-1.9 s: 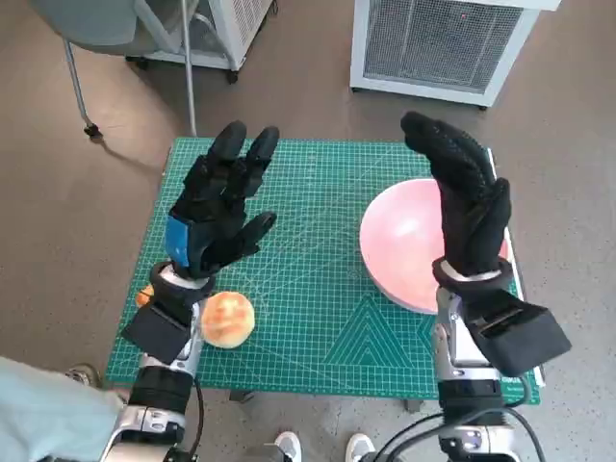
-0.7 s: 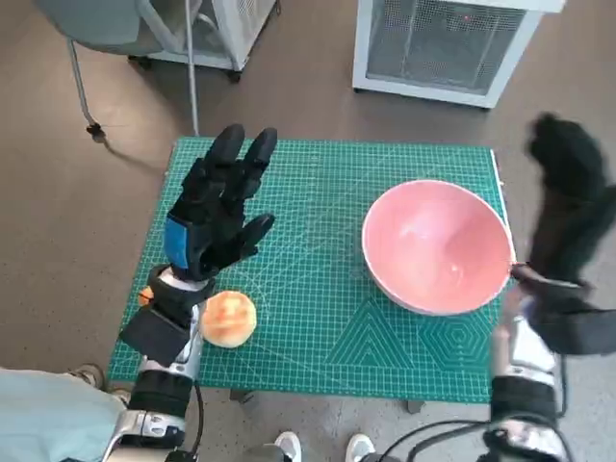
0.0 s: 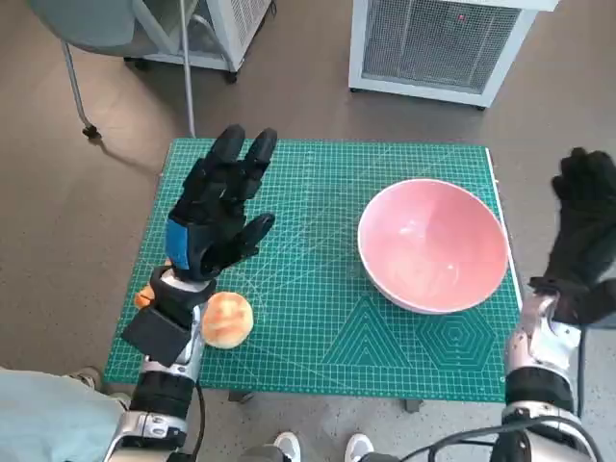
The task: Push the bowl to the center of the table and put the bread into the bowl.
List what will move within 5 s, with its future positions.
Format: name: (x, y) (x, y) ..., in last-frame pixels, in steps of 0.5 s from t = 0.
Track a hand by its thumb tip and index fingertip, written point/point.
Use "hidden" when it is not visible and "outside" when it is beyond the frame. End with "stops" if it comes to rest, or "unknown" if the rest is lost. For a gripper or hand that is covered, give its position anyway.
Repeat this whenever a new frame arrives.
pink bowl: (434, 247) (422, 241) (409, 234) (380, 234) (352, 237) (343, 238) stops
hand on the left: (270, 217)/(272, 132) (270, 218)/(271, 132) (269, 219)/(270, 133) (263, 222)/(262, 137) (258, 222)/(255, 139) (253, 220)/(248, 136) (221, 226)/(215, 140) (162, 257)/(169, 163) (139, 273)/(160, 193) (144, 297)/(178, 232) (158, 297)/(185, 233)
hand on the right: (614, 179)/(580, 152) (578, 181)/(539, 161) (541, 184)/(499, 170) (504, 170)/(462, 160) (471, 157)/(426, 151) (455, 154)/(412, 150) (499, 126)/(428, 106) (534, 161)/(444, 97) (528, 183)/(428, 112) stops

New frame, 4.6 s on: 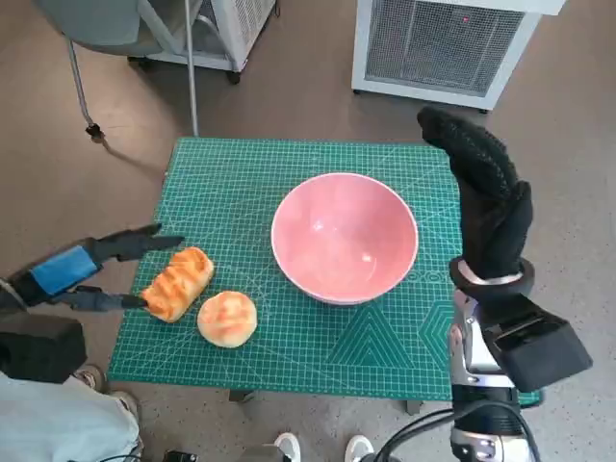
oblong striped bread: (176, 284) (176, 284) (176, 284) (176, 284) (176, 284) (176, 284) (176, 284) (174, 278) (169, 269) (165, 260) (166, 239)
hand on the left: (146, 302)/(183, 240) (161, 295)/(185, 231) (176, 289)/(187, 223) (192, 282)/(190, 215) (193, 290)/(183, 225) (202, 295)/(187, 234) (204, 296)/(187, 237) (198, 287)/(187, 234) (192, 279)/(185, 229) (189, 271)/(184, 222) (194, 254)/(188, 201)
hand on the right: (525, 184)/(423, 113) (528, 186)/(425, 113) (532, 188)/(427, 113) (536, 191)/(429, 114) stops

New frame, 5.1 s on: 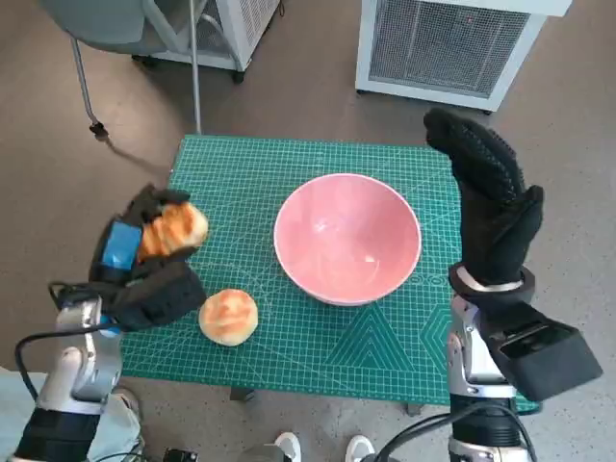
oblong striped bread: (167, 235) (207, 162) (325, 173) (341, 205) (341, 218) (341, 230) (340, 244) (339, 255) stops
hand on the left: (195, 250)/(189, 196) (240, 193)/(238, 119) (338, 212)/(373, 144) (349, 238)/(392, 190) (313, 247)/(355, 184) (277, 256)/(319, 179) (234, 274)/(278, 186) (179, 319)/(230, 235) (184, 332)/(230, 250) (205, 342)/(251, 272) (220, 343)/(264, 291)

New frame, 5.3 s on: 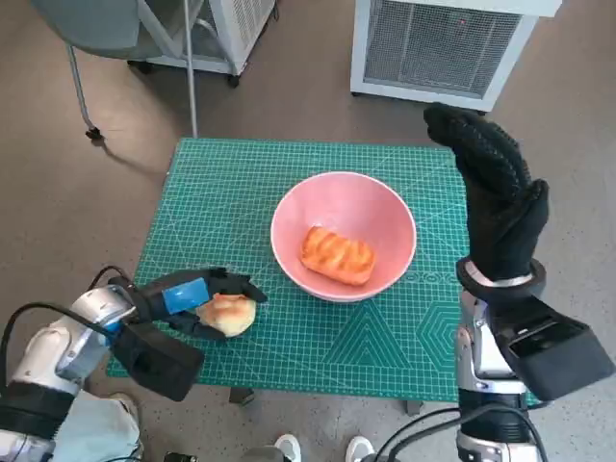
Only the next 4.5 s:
round bread bun: (226, 311) (214, 273) (219, 182) (303, 167) (334, 184) (350, 220) (367, 237) (368, 232) (357, 226) (346, 221)
hand on the left: (224, 337)/(266, 299) (213, 305)/(246, 268) (224, 229)/(249, 182) (302, 213)/(338, 172) (333, 221)/(373, 184) (348, 237)/(390, 186) (349, 238)/(389, 168) (317, 225)/(356, 144) (267, 211)/(308, 123) (218, 197)/(260, 102)
hand on the right: (542, 183)/(429, 109) (546, 183)/(434, 110) (546, 182)/(436, 110) (544, 183)/(434, 112) (548, 187)/(437, 114) (551, 191)/(441, 115) (552, 193)/(442, 115) (555, 190)/(442, 109) (560, 184)/(441, 101) (565, 177)/(441, 92)

